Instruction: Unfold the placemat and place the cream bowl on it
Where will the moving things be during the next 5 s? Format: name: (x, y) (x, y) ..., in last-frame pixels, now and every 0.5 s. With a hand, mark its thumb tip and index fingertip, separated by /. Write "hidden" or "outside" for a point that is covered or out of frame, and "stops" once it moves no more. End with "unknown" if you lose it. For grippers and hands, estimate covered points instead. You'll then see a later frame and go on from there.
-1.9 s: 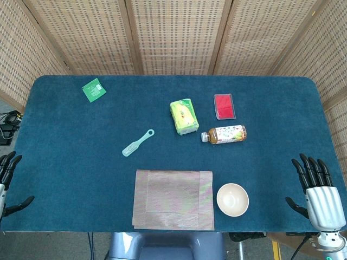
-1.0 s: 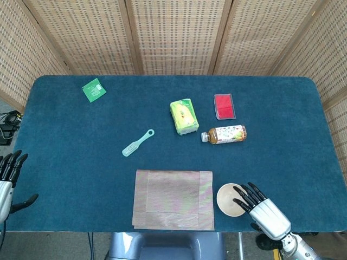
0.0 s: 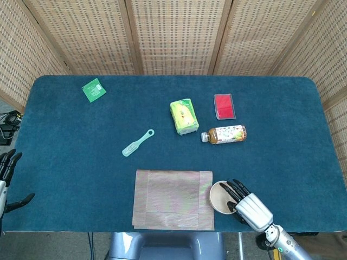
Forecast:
cream bowl: (226, 197) (241, 168) (268, 142) (279, 147) (277, 145) stops
left robot hand: (34, 194)/(22, 153) (34, 193)/(21, 153) (33, 192)/(19, 151) (31, 192)/(17, 151) (41, 196)/(32, 156) (88, 206)/(102, 178) (123, 223)/(146, 211) (132, 225)/(149, 218) (136, 224)/(152, 217) (139, 222)/(155, 215) (142, 221)/(157, 215)
right robot hand: (234, 214)/(229, 205) (250, 186)/(248, 177) (273, 159)/(272, 148) (277, 167)/(275, 139) (271, 171)/(273, 134) (270, 179)/(277, 143) (279, 177)/(290, 141) (281, 177)/(293, 140) stops

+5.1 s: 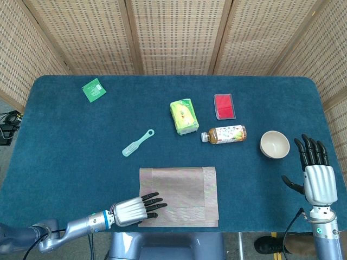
brown woven placemat: (179, 197) (179, 197) (179, 196) (176, 191) (171, 165) (169, 164) stops
left robot hand: (142, 221)/(157, 215) (146, 218)/(155, 213) (151, 208)/(157, 202) (150, 163)/(153, 154) (127, 122)/(126, 109) (108, 129)/(100, 89) (68, 148)/(53, 108) (51, 164)/(35, 123) stops
right robot hand: (282, 177)/(295, 139) (282, 177)/(294, 139) (283, 177)/(295, 140) (284, 176)/(297, 139) (283, 175)/(295, 138) (278, 179)/(287, 143) (258, 192)/(254, 163) (228, 210)/(203, 185) (211, 212)/(189, 194) (204, 209)/(184, 193) (197, 204)/(179, 187)

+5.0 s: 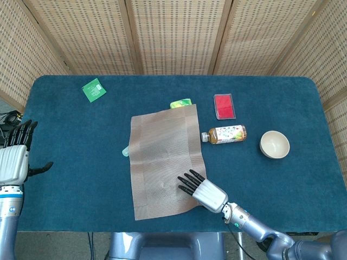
brown woven placemat: (168, 162) (169, 167) (176, 175) (191, 178) (204, 167) (204, 164) (203, 164) (203, 164) (203, 164) (204, 164) (208, 164)
left robot hand: (53, 162)/(37, 122) (54, 164)/(39, 123) (55, 165)/(42, 125) (58, 168)/(45, 127) (58, 167)/(47, 127) (75, 168)/(74, 130) (112, 174)/(129, 149) (140, 187)/(162, 171) (146, 192)/(166, 179) (150, 194)/(169, 181) (153, 193)/(170, 182)
right robot hand: (197, 204)/(179, 187) (194, 204)/(188, 197) (202, 204)/(194, 198) (222, 187)/(208, 182) (227, 157)/(210, 147) (255, 149)/(238, 125) (268, 171)/(262, 137) (268, 178)/(269, 142) stops

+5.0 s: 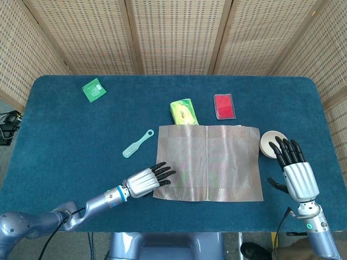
brown woven placemat: (208, 164) (208, 164) (208, 164) (205, 164) (190, 168) (169, 177) (165, 183) (165, 186) stops
left robot hand: (153, 193)/(170, 182) (156, 194)/(169, 185) (159, 191)/(167, 186) (155, 187)/(163, 182) (135, 181)/(142, 175) (110, 185)/(118, 178) (114, 206)/(121, 200) (117, 215)/(127, 208) (116, 216)/(135, 203) (104, 200)/(125, 172) (67, 164)/(64, 125)
right robot hand: (268, 179)/(269, 142) (268, 179)/(269, 142) (267, 180)/(269, 144) (267, 181)/(269, 145) (266, 183)/(268, 147) (266, 185)/(267, 149) (266, 186)/(268, 150) (267, 185)/(269, 149) (267, 185)/(268, 149) (267, 184)/(268, 148) (272, 173)/(271, 136)

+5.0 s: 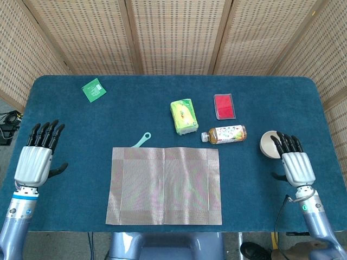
cream bowl: (274, 145) (274, 145) (274, 145) (274, 144) (273, 139) (229, 154) (184, 173) (161, 181) (163, 179) stops
left robot hand: (67, 164)/(64, 125) (63, 160)/(57, 121) (63, 160)/(57, 120) (64, 160)/(57, 120) (65, 161)/(59, 121) (66, 162)/(61, 123) (67, 163)/(62, 123) (66, 161)/(61, 122) (66, 161)/(62, 122) (64, 164)/(59, 124) (60, 168)/(54, 128)
right robot hand: (272, 173)/(271, 136) (269, 166)/(269, 135) (269, 165)/(269, 145) (268, 159)/(270, 151) (268, 155)/(270, 149) (233, 169)/(230, 163) (190, 183)/(183, 175) (168, 191)/(159, 183) (168, 191)/(156, 182) (192, 189)/(169, 169) (220, 181)/(192, 155)

